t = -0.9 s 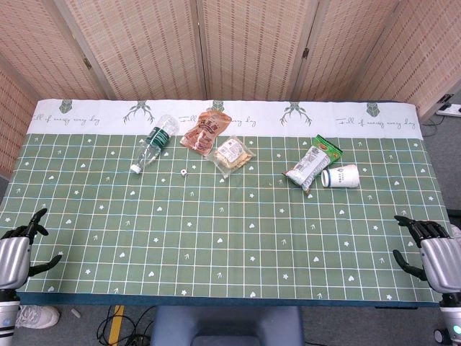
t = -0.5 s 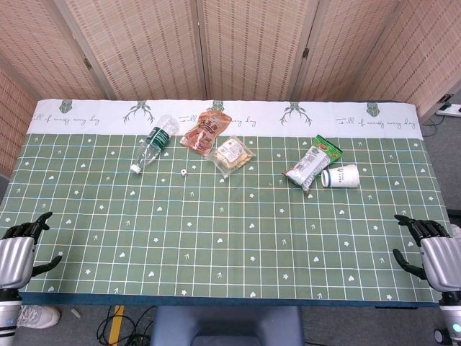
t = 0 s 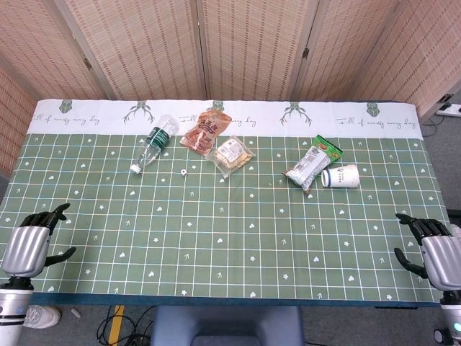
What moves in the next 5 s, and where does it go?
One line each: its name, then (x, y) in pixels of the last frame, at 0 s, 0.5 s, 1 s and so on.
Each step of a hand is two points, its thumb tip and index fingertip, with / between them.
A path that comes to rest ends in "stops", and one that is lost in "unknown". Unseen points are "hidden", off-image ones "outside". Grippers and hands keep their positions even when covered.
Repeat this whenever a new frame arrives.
left robot hand: (75, 248)/(69, 205) (121, 225)/(126, 187) (159, 206)/(168, 175) (167, 190)/(172, 165) (173, 182)/(175, 164) (181, 181)/(184, 165) (182, 182)/(184, 169) (184, 181)/(186, 173) (184, 182)/(185, 174) (184, 181)/(184, 173) (189, 181)/(189, 173)
right robot hand: (395, 249)/(396, 215) (395, 250)/(396, 215) (398, 252)/(398, 217) (403, 253)/(404, 218) (406, 253)/(408, 219) (408, 254)/(410, 220) (411, 254)/(413, 221) stops

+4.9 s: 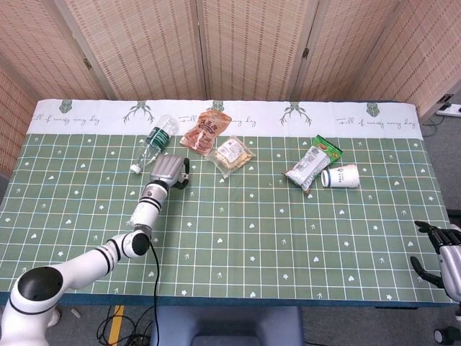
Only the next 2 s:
small white die: (185, 176) (191, 180) (204, 179) (207, 173) (207, 172)
left robot hand: (187, 180)/(187, 172) (193, 185)/(193, 176) (191, 179)/(190, 138) (156, 187)/(152, 149) (94, 205)/(83, 167)

